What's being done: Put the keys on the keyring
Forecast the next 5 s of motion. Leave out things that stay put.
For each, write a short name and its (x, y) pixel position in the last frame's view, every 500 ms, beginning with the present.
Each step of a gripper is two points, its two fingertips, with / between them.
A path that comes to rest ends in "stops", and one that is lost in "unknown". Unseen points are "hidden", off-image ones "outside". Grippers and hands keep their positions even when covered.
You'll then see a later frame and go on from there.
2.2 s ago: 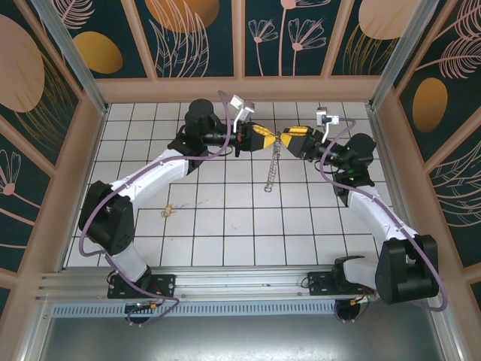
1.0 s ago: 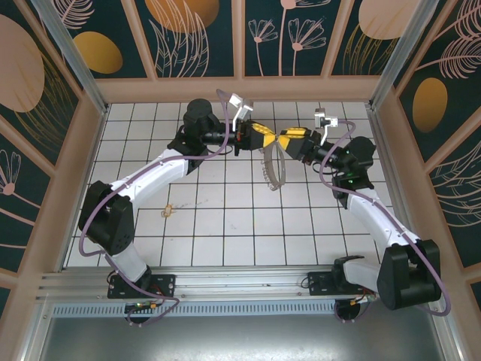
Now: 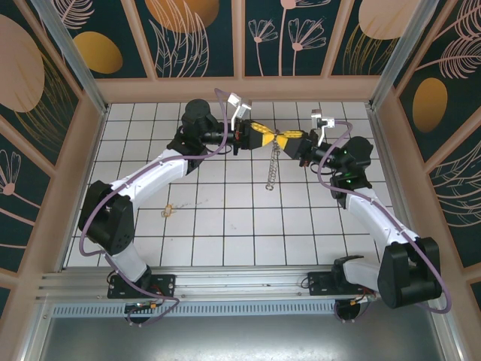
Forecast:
large metal keyring: (274, 159) (271, 158) (270, 155) (275, 147) (272, 140) (269, 142) (265, 142) (263, 144) stops
robot's left gripper: (272, 136)/(272, 136) (272, 135)/(272, 135) (261, 118)/(265, 127) (257, 112)/(260, 118) (264, 118)/(263, 122) (264, 118)/(263, 121) (264, 117)/(263, 121) (264, 117)/(263, 120) (263, 116)/(263, 118) (263, 118)/(263, 121) (263, 119)/(263, 122)
robot's right gripper: (277, 137)/(278, 136) (276, 137)/(276, 137) (277, 133)/(277, 133) (282, 123)/(282, 123) (279, 117)/(279, 117) (274, 118)/(274, 118) (272, 118)/(272, 118) (269, 119)/(269, 119) stops

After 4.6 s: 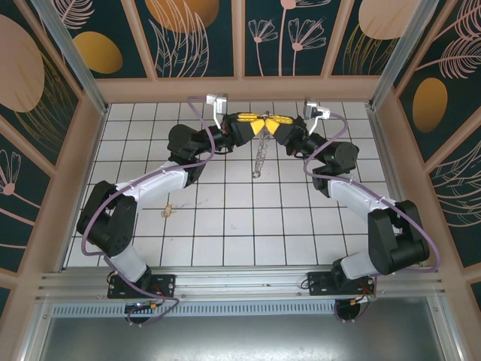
large metal keyring: (262, 145) (262, 144) (262, 144) (264, 146) (265, 147) (249, 142) (224, 120) (195, 100) (192, 101) stops
robot's left gripper: (263, 119)/(263, 122) (263, 119)/(263, 122) (263, 119)/(263, 122) (262, 119)/(262, 120) (261, 122)/(261, 123) (246, 115)/(246, 115) (211, 97)/(211, 97) (180, 79)/(180, 79) stops
robot's right gripper: (268, 120)/(268, 120) (268, 120)/(268, 120) (268, 120)/(268, 120) (268, 120)/(268, 120) (271, 123)/(272, 115) (263, 148)/(269, 143) (207, 178)/(219, 176) (172, 202)/(184, 195) (159, 211)/(172, 200) (167, 207)/(170, 204) (186, 209)/(190, 205)

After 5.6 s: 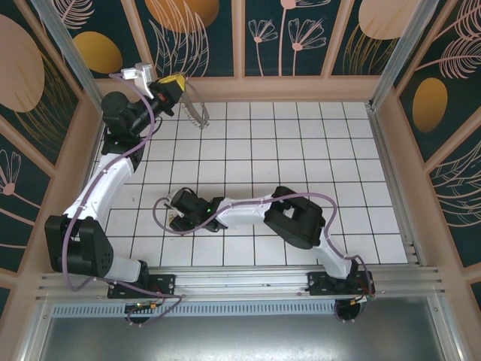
large metal keyring: (194, 103) (198, 102) (198, 105) (203, 114) (209, 124) (214, 135) (219, 144) (217, 141) (217, 147) (224, 150) (222, 141)
key with yellow tag: (170, 215) hidden hidden hidden hidden hidden (275, 209) (279, 217) stops
robot's left gripper: (180, 78)/(180, 78) (181, 77)/(181, 77) (182, 77)/(182, 77) (186, 80)/(186, 80) (201, 96)/(201, 96) (214, 126)/(214, 126) stops
robot's right gripper: (176, 223)/(185, 212) (169, 222)/(178, 212) (183, 213)/(183, 212) (225, 204)/(225, 204) (263, 197)/(263, 197) (272, 192)/(272, 192) (280, 208)/(280, 208) (279, 202)/(288, 203) (278, 209)/(286, 208) (273, 209)/(281, 208) (274, 208)/(279, 207)

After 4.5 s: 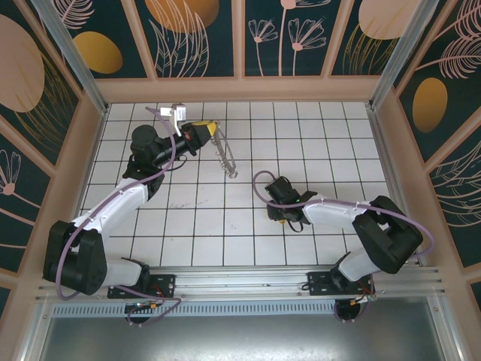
large metal keyring: (224, 150) (222, 141) (222, 143) (221, 144) (220, 145) (222, 145) (223, 145) (230, 151) (239, 155) (246, 154) (253, 153)
key with yellow tag: (281, 219) (278, 220) (277, 219) (277, 219) (276, 218) hidden (276, 187) (280, 168) (283, 149) (279, 146) (274, 144)
robot's left gripper: (213, 125)/(213, 125) (213, 125)/(213, 125) (214, 125)/(214, 125) (214, 125)/(214, 125) (214, 125)/(214, 125) (214, 125)/(214, 125) (214, 126)/(214, 126) (223, 133)/(223, 133) (237, 134)/(237, 134) (243, 123)/(243, 123) (252, 129)/(252, 129)
robot's right gripper: (273, 209)/(281, 208) (274, 208)/(279, 207) (275, 208)/(279, 208) (275, 209)/(280, 208) (277, 208)/(278, 208) (278, 198)/(278, 198) (278, 184)/(278, 184) (283, 166)/(283, 166) (289, 138)/(289, 138) (285, 132)/(286, 132) (279, 136)/(279, 136)

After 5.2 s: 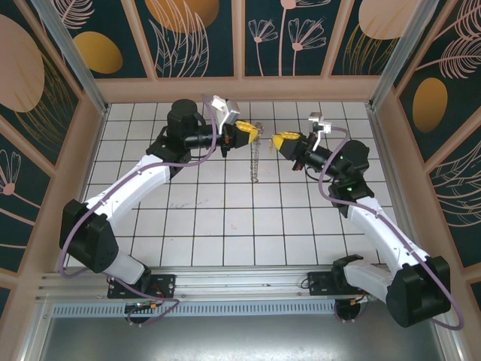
key with yellow tag: (272, 144) (265, 142) (262, 141) (264, 139) (263, 141) stops
robot's right gripper: (275, 136)/(275, 136) (269, 135)/(269, 135) (265, 135)/(265, 135) (266, 132)/(266, 131) (266, 132)/(266, 132) (269, 133)/(269, 133) (270, 139)/(270, 139) (269, 143)/(273, 140) (276, 139)/(280, 135) (275, 135)/(278, 129) (272, 132)/(275, 126)

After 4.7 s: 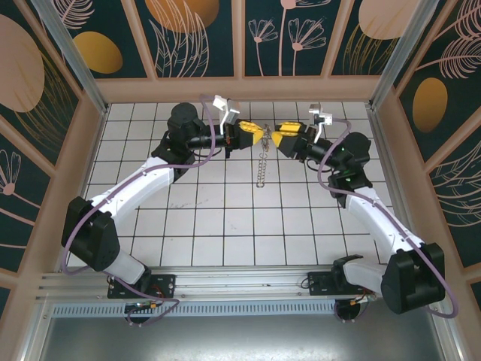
large metal keyring: (263, 156) (262, 155) (262, 156) (261, 156) (261, 156) (261, 157) (264, 150) (259, 153) stops
robot's left gripper: (262, 132)/(262, 132) (262, 132)/(262, 132) (262, 132)/(262, 132) (262, 131)/(262, 132) (262, 131)/(262, 131) (260, 129)/(262, 134) (248, 113)/(253, 124) (252, 123)/(254, 132) (254, 124)/(255, 133) (255, 124)/(256, 132) (257, 127)/(258, 134)
robot's right gripper: (273, 133)/(276, 127) (272, 132)/(274, 126) (269, 132)/(269, 130) (268, 133)/(269, 130) (266, 133)/(266, 132) (268, 132)/(268, 132) (266, 130)/(267, 130) (264, 131)/(264, 131) (262, 130)/(262, 130) stops

